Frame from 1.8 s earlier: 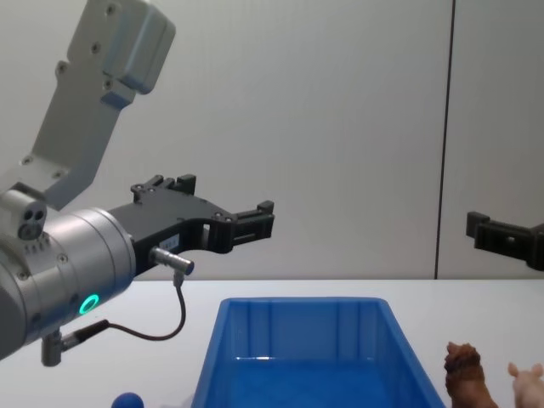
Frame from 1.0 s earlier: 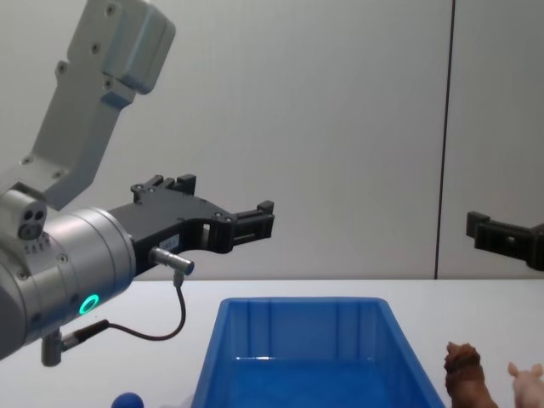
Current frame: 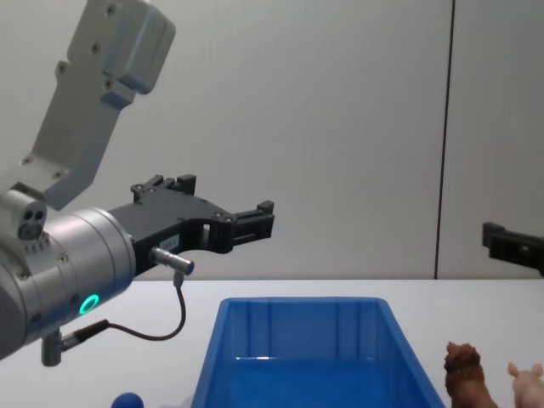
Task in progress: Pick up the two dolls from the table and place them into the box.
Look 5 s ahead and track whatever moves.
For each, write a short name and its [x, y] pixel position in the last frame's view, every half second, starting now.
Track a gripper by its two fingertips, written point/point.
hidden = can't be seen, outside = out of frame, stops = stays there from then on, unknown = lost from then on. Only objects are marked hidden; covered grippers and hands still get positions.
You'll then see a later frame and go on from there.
pink toy pig: [531, 394] [531, 394] [531, 394] [531, 394] [530, 393] [528, 381] [509, 340] [421, 362] [336, 385] [277, 406] [277, 406]
robot's right gripper: [486, 237]/outside [505, 288]/outside [509, 355]/outside outside outside outside [512, 345]/[542, 338] [432, 297]/[461, 291] [334, 313]/[381, 302] [330, 316]/[401, 300] [392, 301]/[468, 288]

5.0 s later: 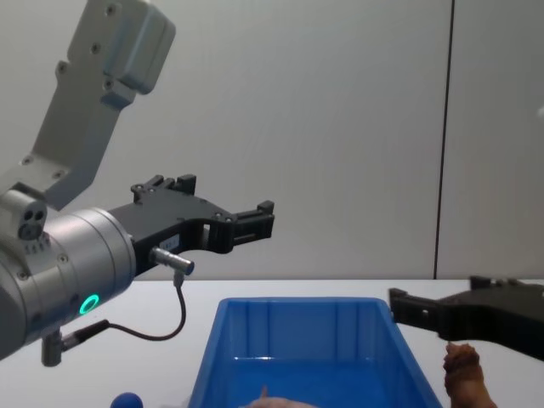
brown toy lion: [468, 386] [468, 386] [468, 386] [468, 385] [467, 372] [451, 318] [398, 285] [341, 343] [306, 378] stops
robot's left gripper: [191, 186]/[263, 213] [191, 186]/[263, 213] [191, 186]/[263, 213] [191, 186]/[263, 213] [191, 186]/[263, 213] [191, 186]/[263, 213] [191, 186]/[263, 213] [191, 186]/[263, 213] [191, 186]/[263, 213] [191, 186]/[263, 213] [160, 206]/[232, 231]
robot's right gripper: [392, 301]/[468, 288] [430, 342]/[509, 329] [443, 397]/[524, 381] outside [461, 406]/[486, 403] [442, 341]/[467, 337] [384, 297]/[407, 293] [331, 306]/[383, 295] [364, 308]/[437, 294] [436, 308]/[516, 296] [464, 308]/outside

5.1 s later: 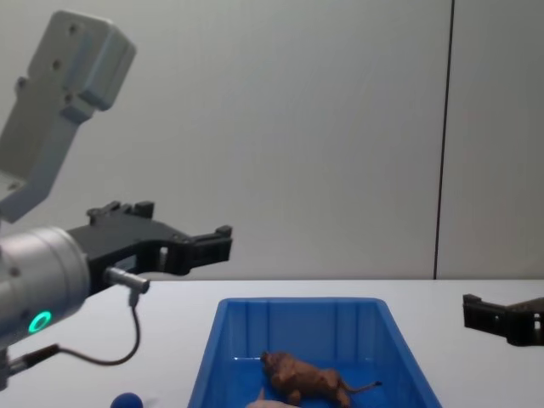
blue rounded toy: [127, 406] [127, 406] [127, 406] [127, 406] [126, 406] [121, 406] [119, 377] [157, 313] [226, 275] [286, 264] [303, 277]
robot's left gripper: [149, 213]/[222, 237] [109, 265]/[182, 284] [90, 327]/[162, 345] [80, 363]/[152, 381] [95, 390]/[150, 403] outside [115, 366]/[134, 371] [157, 289]/[169, 293] [230, 254]/[240, 257] [291, 243]/[301, 246] [311, 239]/[320, 242]

